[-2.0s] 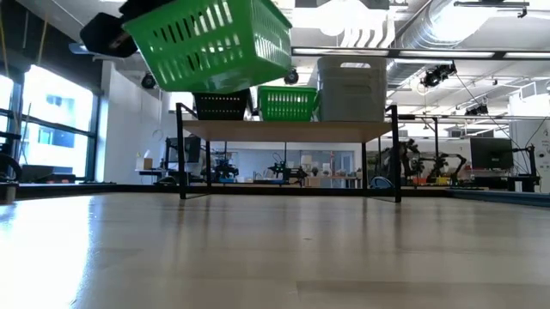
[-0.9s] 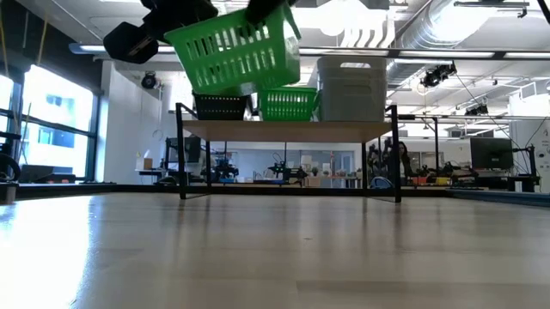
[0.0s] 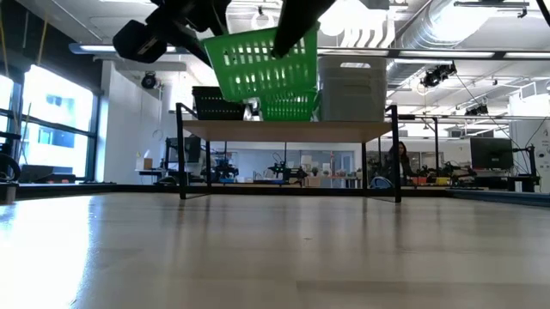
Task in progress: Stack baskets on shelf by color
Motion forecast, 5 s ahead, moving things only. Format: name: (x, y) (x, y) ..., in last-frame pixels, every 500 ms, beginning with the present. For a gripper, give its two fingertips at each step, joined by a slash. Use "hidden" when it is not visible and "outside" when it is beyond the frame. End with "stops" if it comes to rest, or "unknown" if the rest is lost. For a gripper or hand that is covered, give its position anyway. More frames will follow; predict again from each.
green plastic basket: (263, 63) (296, 68) (294, 13) (282, 10) (277, 44) (281, 64) (285, 76) (286, 77) (286, 82) (287, 91) (287, 100)
robot's left gripper: (217, 70)/(228, 62) (217, 64)/(234, 49) (219, 39)/(230, 25) (219, 37)/(227, 24) (214, 24)/(219, 10) (210, 21)/(215, 8) (210, 22)/(215, 9) (210, 24)/(215, 11) (210, 24)/(215, 12) (208, 17)/(212, 4) (177, 11)/outside
robot's right gripper: (276, 57)/(276, 57) (312, 47)/(312, 47) outside outside (283, 34)/(283, 34) (287, 57)/(287, 57) (292, 69)/(292, 69) (293, 69)/(293, 69) (292, 70)/(292, 70) (284, 50)/(285, 52) (302, 27)/(304, 29)

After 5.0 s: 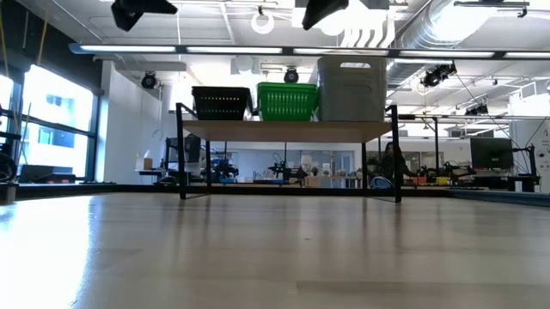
robot's left gripper: (177, 11)/outside (158, 33)/(154, 19) (137, 62)/(130, 48) (132, 81)/(124, 68) stops
robot's right gripper: (302, 27)/(304, 29) (304, 26)/(307, 29) outside/(317, 3) outside (392, 6)/(393, 12) (423, 22)/(421, 30) (436, 36)/(432, 44) (443, 54)/(436, 63) (441, 73)/(435, 82) stops

